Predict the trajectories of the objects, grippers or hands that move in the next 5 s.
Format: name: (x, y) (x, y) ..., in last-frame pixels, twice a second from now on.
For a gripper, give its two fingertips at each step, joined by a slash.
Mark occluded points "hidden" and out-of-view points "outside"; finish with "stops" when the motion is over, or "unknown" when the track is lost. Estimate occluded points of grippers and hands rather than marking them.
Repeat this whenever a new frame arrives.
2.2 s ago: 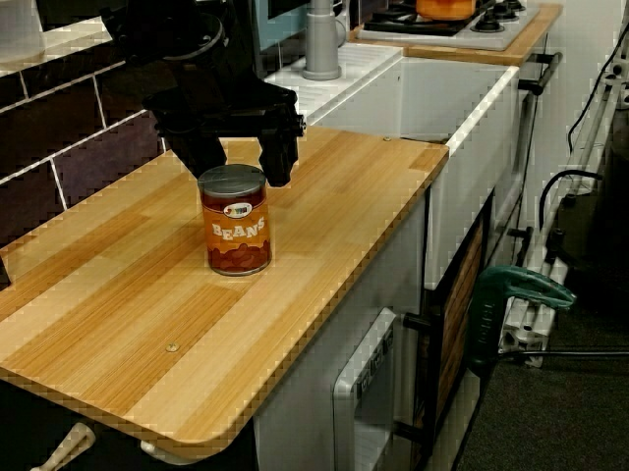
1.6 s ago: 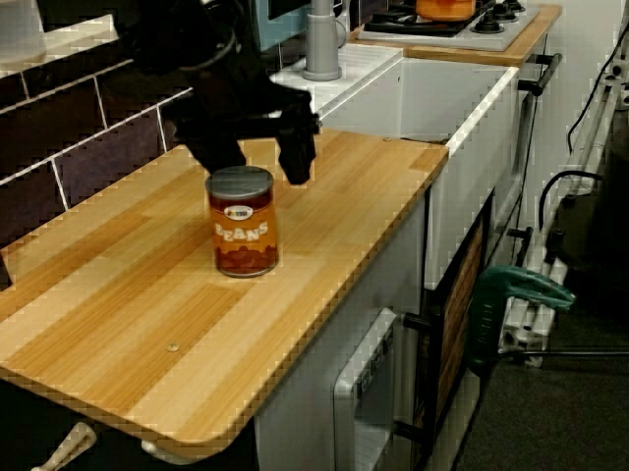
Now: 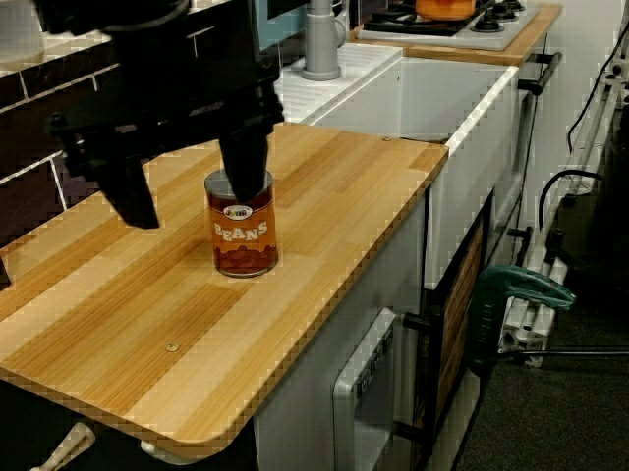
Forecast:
orange can of beans: (243, 222) (243, 222) (243, 222) (243, 222) (243, 222) (259, 206) (287, 179) (310, 158) stops
black robot gripper: (145, 226)/(250, 198) (139, 245)/(231, 206) (133, 263)/(212, 215) (141, 281)/(210, 230) (158, 297)/(220, 251) (187, 277)/(241, 236) (223, 233)/(268, 198) (247, 186)/(290, 160) (226, 132)/(288, 119) (214, 89)/(290, 88) (239, 92)/(311, 94)

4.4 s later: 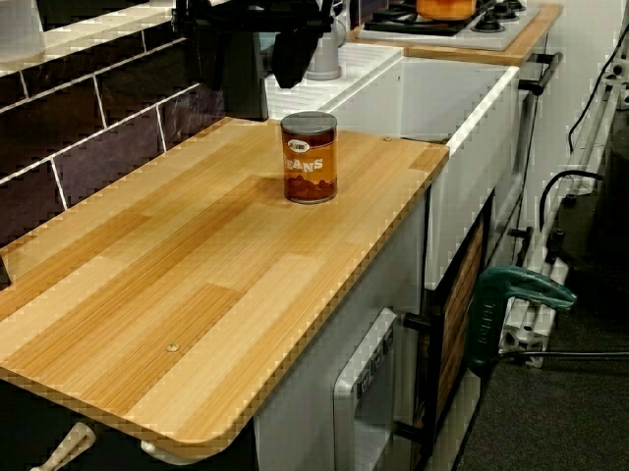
orange can of beans: (310, 158) (310, 158) (310, 158) (310, 158) (311, 160) (304, 167) (262, 190) (220, 214) (213, 219) stops
black robot gripper: (209, 88)/(286, 86) (234, 92)/(307, 93) (259, 95)/(328, 99) (284, 98)/(350, 106) (286, 127)/(349, 133) (275, 155)/(336, 162) (237, 162)/(297, 170) (199, 168)/(258, 179) (162, 165)/(231, 169) (125, 158)/(206, 155) (98, 182)/(188, 167)

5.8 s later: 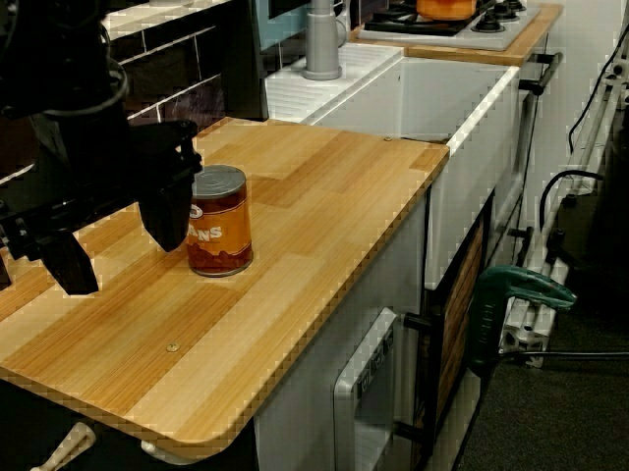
orange can of beans: (216, 221) (217, 220) (224, 212) (240, 191) (249, 176) (249, 175) (249, 174) (254, 172) (274, 163) (294, 154) (311, 146)
black robot gripper: (84, 292)/(171, 249) (99, 299)/(180, 265) (123, 284)/(199, 259) (160, 239)/(231, 219) (199, 212)/(263, 195) (173, 215)/(241, 197) (148, 218)/(218, 198) (133, 218)/(204, 198) (160, 210)/(225, 192) (186, 202)/(246, 185) (212, 196)/(267, 180)

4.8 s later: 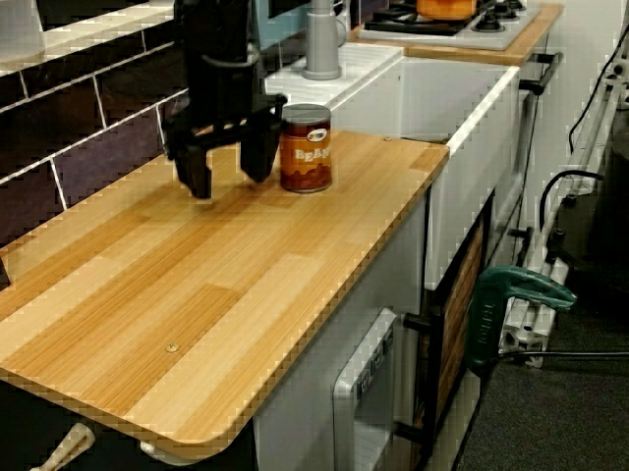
orange can of beans: (306, 148) (319, 144) (332, 139) (338, 134) (344, 130) (344, 125) (345, 120) (345, 116) (345, 113) (342, 111) (338, 109)
black robot gripper: (202, 197)/(258, 182) (227, 195)/(280, 179) (252, 193)/(302, 176) (272, 185)/(320, 167) (292, 178)/(338, 159) (297, 171)/(344, 155) (302, 164)/(350, 152) (306, 157)/(356, 146) (311, 149)/(363, 138) (309, 142)/(362, 136) (306, 135)/(362, 134)

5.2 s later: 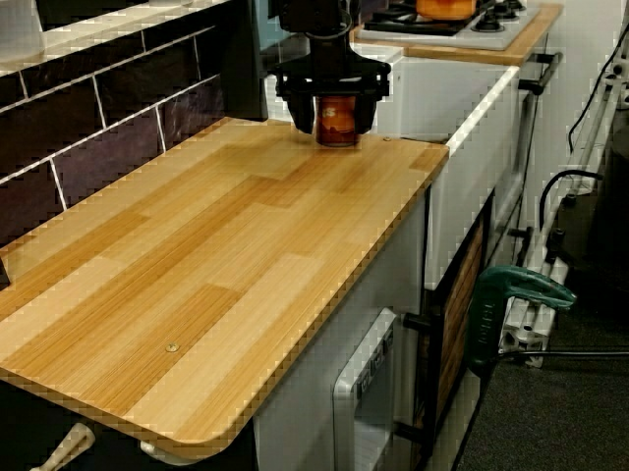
orange can of beans: (337, 108) (338, 108) (338, 108) (338, 108) (338, 108) (338, 108) (338, 108) (338, 108) (338, 114) (337, 120) (329, 131)
black robot gripper: (306, 132)/(362, 133) (303, 131)/(360, 129) (303, 118)/(360, 116) (307, 90)/(364, 89) (312, 62)/(369, 62) (318, 53)/(372, 57) (325, 59)/(377, 65) (333, 88)/(384, 93) (328, 101)/(380, 108) (319, 111)/(373, 118) (302, 119)/(358, 126)

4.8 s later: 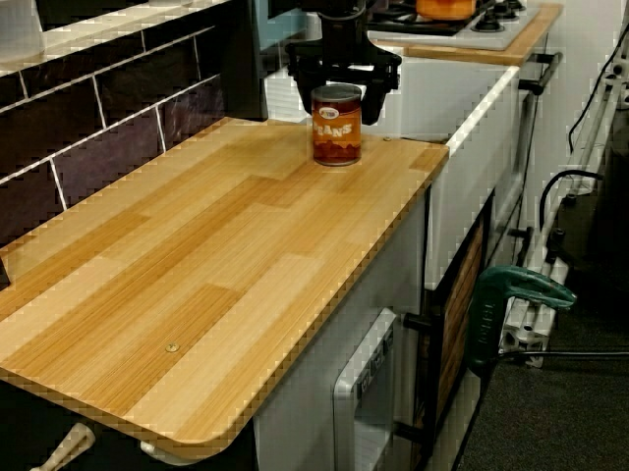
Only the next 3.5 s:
orange can of beans: (337, 125) (316, 140) (295, 156) (274, 172) (270, 175) stops
black robot gripper: (314, 117)/(369, 125) (283, 122)/(342, 129) (252, 128)/(316, 133) (221, 133)/(290, 137) (213, 127)/(284, 129) (211, 118)/(283, 118) (223, 106)/(293, 107) (256, 93)/(320, 98)

